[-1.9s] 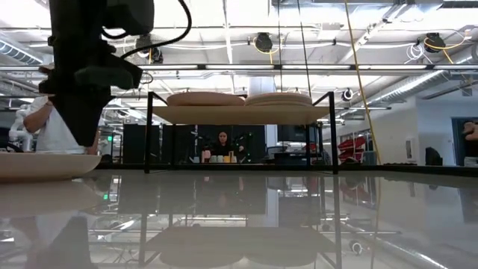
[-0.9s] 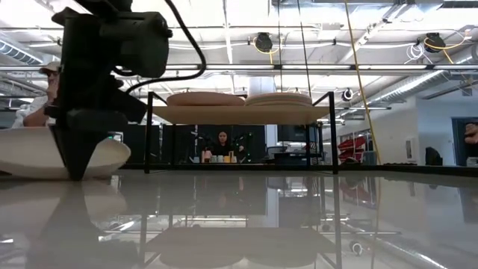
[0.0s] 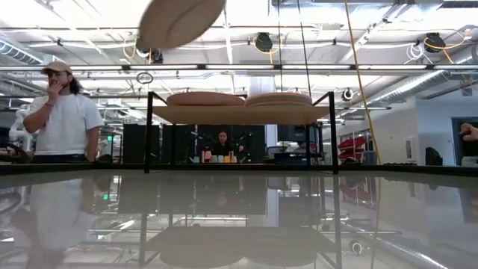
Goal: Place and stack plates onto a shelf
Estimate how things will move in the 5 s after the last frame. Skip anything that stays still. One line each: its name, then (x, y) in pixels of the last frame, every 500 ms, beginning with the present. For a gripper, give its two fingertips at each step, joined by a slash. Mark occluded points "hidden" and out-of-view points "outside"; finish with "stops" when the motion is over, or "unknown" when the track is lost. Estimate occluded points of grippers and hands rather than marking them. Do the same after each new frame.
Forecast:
beige plate: (183, 13) (218, 60) (207, 84) (207, 91) (206, 95) stops
magenta plate: hidden hidden hidden hidden hidden hidden hidden hidden hidden (227, 12) (205, 54)
robot's left gripper: outside (201, 65)/(201, 65) (195, 77)/(193, 78) (193, 38)/(192, 38) outside (167, 4)/outside outside (159, 7)/outside outside outside outside
robot's right gripper: outside outside outside outside (375, 70)/(368, 74) outside outside outside (368, 96)/(368, 96) (254, 17)/(254, 17) (233, 65)/(233, 65)

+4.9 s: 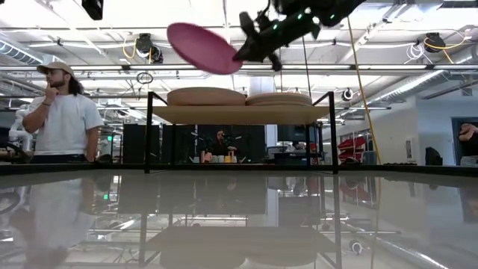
magenta plate: (205, 49) (208, 75) (207, 84) (207, 88) stops
magenta plate: hidden hidden hidden hidden hidden hidden hidden (220, 72) (213, 84) (208, 86) (208, 86)
robot's left gripper: outside outside outside (79, 102)/(61, 92) outside outside (189, 35)/(189, 35) (194, 77)/(195, 77) (191, 84)/(193, 82) (187, 72)/(189, 69) outside
robot's right gripper: (235, 56)/(235, 56) (238, 75)/(239, 76) (238, 41)/(244, 49) outside outside outside outside outside outside outside outside

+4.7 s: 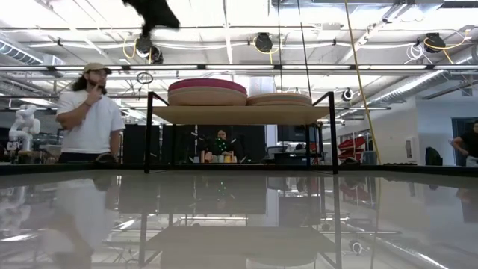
robot's left gripper: (181, 31)/(181, 28) outside outside (108, 30)/(106, 25) (127, 78)/(126, 75) (127, 84)/(127, 82) stops
robot's right gripper: outside outside (367, 14)/(362, 24) (369, 36)/(365, 46) (358, 61)/(358, 67) (357, 78)/(361, 81) stops

